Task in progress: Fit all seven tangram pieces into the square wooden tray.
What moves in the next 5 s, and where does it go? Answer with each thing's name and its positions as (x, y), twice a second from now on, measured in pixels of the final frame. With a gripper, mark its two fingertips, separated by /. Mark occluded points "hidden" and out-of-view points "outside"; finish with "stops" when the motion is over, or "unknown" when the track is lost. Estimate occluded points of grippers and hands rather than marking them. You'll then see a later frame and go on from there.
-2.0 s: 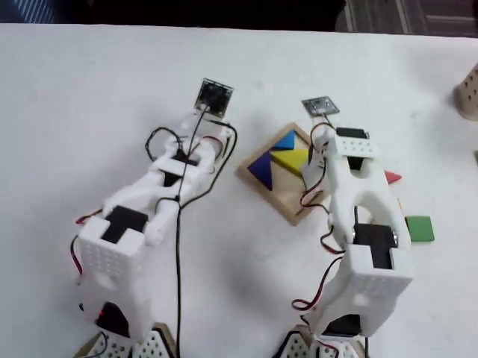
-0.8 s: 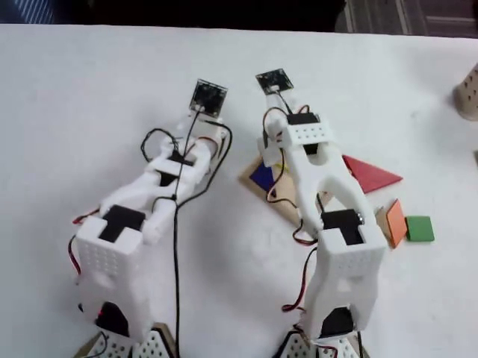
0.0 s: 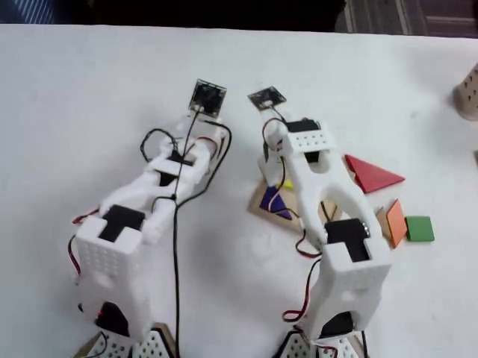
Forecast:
square wooden tray: (301, 191) (307, 204) (308, 207) (298, 211) (276, 218) (272, 221) (272, 221) (273, 222) (273, 222) (272, 223) (267, 219)
large yellow triangle: (297, 177) (305, 191) (307, 195) (297, 199) (276, 205) (272, 207) (272, 207) (272, 207) (271, 208) (269, 208) (264, 205)
small blue triangle: (282, 164) (287, 183) (288, 186) (278, 192) (255, 192) (249, 192) (249, 193) (250, 193) (251, 192) (251, 191) (245, 189)
medium purple triangle: (274, 204) (287, 222) (290, 226) (275, 227) (247, 230) (240, 231) (240, 232) (240, 232) (240, 231) (239, 231) (233, 229)
right gripper: (270, 183)/(285, 178) (284, 209)/(297, 203) (314, 224)/(325, 218) (289, 227)/(300, 221) (258, 232)/(268, 224) (265, 229)/(276, 221) (283, 224)/(292, 216) (290, 223)/(300, 215) (284, 227)/(294, 219) (279, 229)/(289, 222) (281, 217)/(290, 209)

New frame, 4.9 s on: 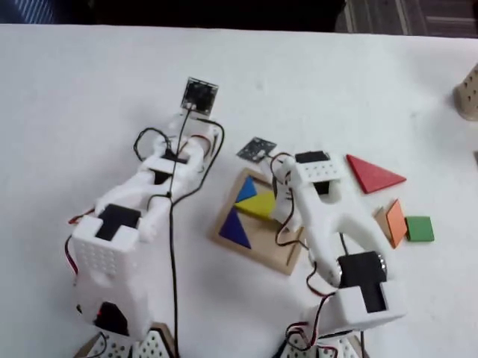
large yellow triangle: (264, 206) (264, 201) (264, 201) (262, 203) (262, 205) (260, 209) (259, 213) (258, 216) (258, 216) (258, 218) (258, 220)
small blue triangle: (246, 190) (238, 186) (238, 186) (238, 186) (238, 186) (237, 189) stops
left gripper: (189, 142)/(199, 145) (189, 142)/(199, 145) (187, 142)/(197, 145) (164, 125)/(175, 127) (160, 122)/(170, 123) stops
right gripper: (279, 223)/(289, 216) (286, 191)/(296, 184) (282, 190)/(291, 183) (263, 205)/(272, 197) (257, 209)/(266, 200) (252, 218)/(261, 210) (253, 218)/(262, 210) (249, 230)/(258, 222) (247, 227)/(256, 219) (244, 229)/(253, 221) (241, 230)/(250, 222)

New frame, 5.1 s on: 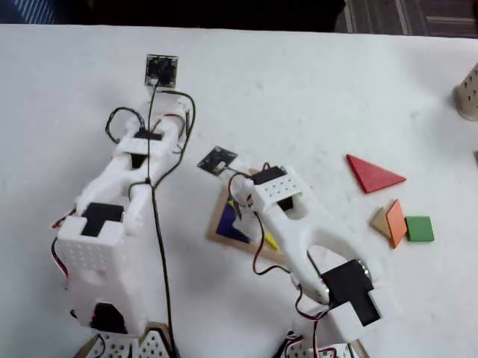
square wooden tray: (262, 214) (262, 214) (262, 214) (258, 213) (258, 213) (258, 213) (250, 215) (236, 214) (226, 208) (218, 198) (206, 197)
large yellow triangle: (258, 220) (258, 220) (258, 219) (257, 207) (255, 204) (255, 204) (249, 203) (234, 201) (223, 195) (213, 186) (198, 185)
small blue triangle: (236, 191) (236, 191) (236, 190) (232, 187) (231, 189) (230, 189) (226, 189) (211, 188) (198, 185) (188, 183) (175, 186)
medium purple triangle: (230, 227) (230, 227) (230, 227) (226, 226) (226, 226) (226, 226) (220, 227) (206, 228) (197, 226) (195, 221) (190, 221)
left gripper: (160, 122)/(170, 123) (160, 122)/(170, 123) (160, 122)/(170, 123) (160, 122)/(170, 123) (160, 122)/(170, 123) (160, 122)/(170, 123) (160, 122)/(170, 123) (160, 122)/(170, 123) (160, 122)/(170, 123) (150, 122)/(161, 123) (126, 123)/(137, 122)
right gripper: (240, 230)/(249, 222) (238, 225)/(246, 216) (240, 220)/(249, 212) (248, 210)/(257, 202) (236, 217)/(245, 209) (235, 216)/(244, 209) (236, 211)/(245, 204) (236, 211)/(245, 204) (240, 202)/(249, 195) (233, 185)/(243, 178) (205, 175)/(215, 168)

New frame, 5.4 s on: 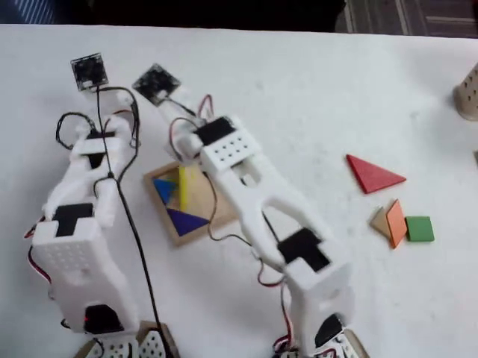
large yellow triangle: (186, 184) (189, 194) (190, 201) (190, 201) (190, 201) (190, 201) (192, 199) (194, 197) (196, 195) (194, 192) (188, 184)
right gripper: (183, 167)/(193, 160) (183, 167)/(193, 161) (189, 183)/(199, 176) (193, 193)/(203, 186) (193, 209)/(205, 200) (192, 229)/(207, 217) (195, 228)/(210, 217) (198, 228)/(213, 216) (200, 229)/(214, 218) (200, 231)/(212, 220) (197, 223)/(209, 213)

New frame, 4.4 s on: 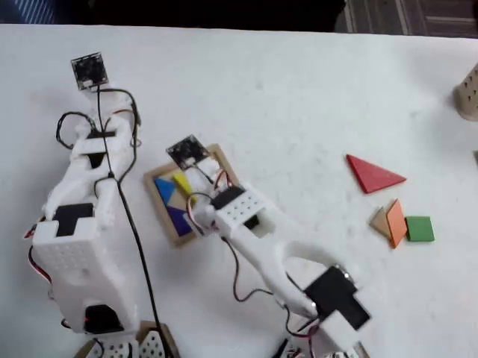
square wooden tray: (197, 195) (196, 194) (194, 190) (192, 185) stops
large yellow triangle: (196, 194) (190, 186) (182, 172) (175, 158) (172, 150) (170, 149) (169, 150) (170, 150) (172, 151) stops
small blue triangle: (164, 189) (164, 187) (161, 184) stops
medium purple triangle: (184, 220) (181, 216) (182, 210) (183, 205) stops
left gripper: (108, 123)/(118, 121) (108, 123)/(118, 121) (108, 123)/(118, 121) (108, 123)/(118, 121) (108, 123)/(118, 121) (108, 123)/(118, 121) (81, 120)/(90, 114) (75, 119)/(83, 112) stops
right gripper: (200, 232)/(213, 221) (198, 229)/(210, 219) (195, 199)/(207, 190) (191, 169)/(204, 161) (188, 148)/(203, 141) (174, 137)/(195, 131) (156, 141)/(183, 139) (160, 147)/(183, 143) (169, 152)/(187, 146) (177, 156)/(190, 149) (175, 156)/(188, 148)

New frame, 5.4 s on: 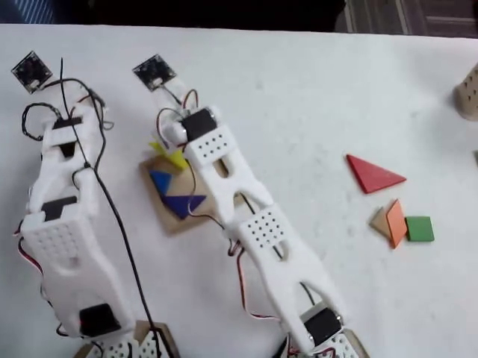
square wooden tray: (191, 184) (195, 192) (200, 201) (205, 213) stops
large yellow triangle: (176, 154) (182, 157) (189, 162) (196, 169) (194, 165) (194, 165) (199, 170) (200, 173) (202, 185) (200, 192) (197, 200)
small blue triangle: (161, 181) (164, 187) (168, 195) (175, 207) stops
medium purple triangle: (183, 204) (187, 211) (192, 220) (196, 234) stops
right gripper: (167, 152)/(181, 144) (173, 159)/(186, 151) (179, 167)/(191, 159) (184, 173)/(196, 165) (188, 164)/(199, 157) (187, 155)/(198, 147) (195, 169)/(206, 161) (194, 172)/(205, 165) (195, 184)/(206, 177) (197, 192)/(208, 185) (200, 202)/(211, 194)

